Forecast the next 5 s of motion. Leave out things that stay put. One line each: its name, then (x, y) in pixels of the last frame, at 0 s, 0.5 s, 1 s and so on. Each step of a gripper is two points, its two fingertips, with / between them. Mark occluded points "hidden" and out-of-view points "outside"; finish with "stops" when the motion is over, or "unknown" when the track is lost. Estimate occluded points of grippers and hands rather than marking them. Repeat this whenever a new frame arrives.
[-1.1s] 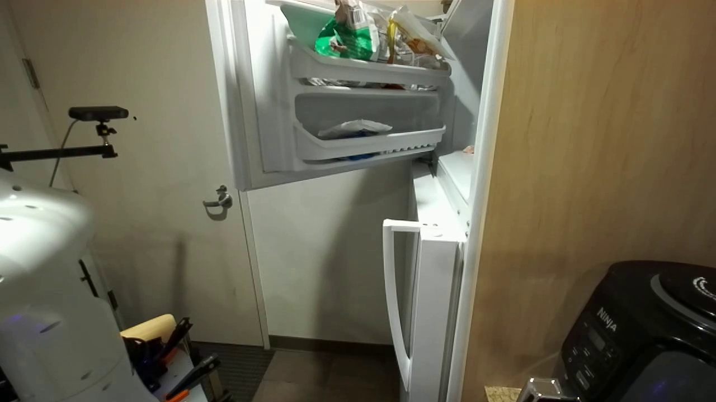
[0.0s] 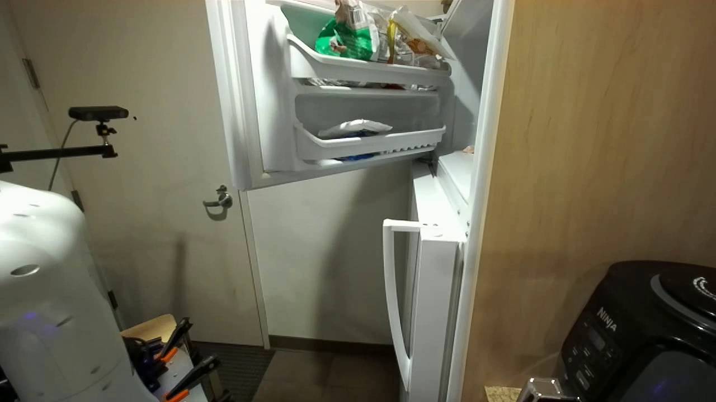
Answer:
gripper: outside outside outside (208, 6)/(192, 3) (199, 26)/(178, 20) (181, 39)/(158, 32) (179, 52)/(154, 45) (188, 56)/(161, 50) (204, 66)/(178, 59) (219, 67)/(198, 60) (229, 65)/(212, 58)

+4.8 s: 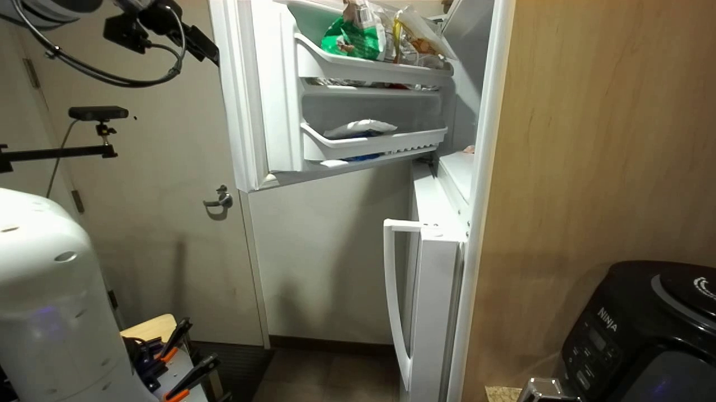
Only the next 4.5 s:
white freezer door: (333, 86) (345, 89) (374, 97) (414, 104) (438, 109) stops
gripper: (224, 66)/(205, 59) (246, 61)/(233, 56) (297, 39)/(290, 39) (274, 10)/(270, 14) (249, 4)/(247, 9) (227, 22)/(229, 26) (219, 41)/(219, 44) (215, 80)/(212, 82) (219, 91)/(214, 92) (219, 91)/(214, 92)

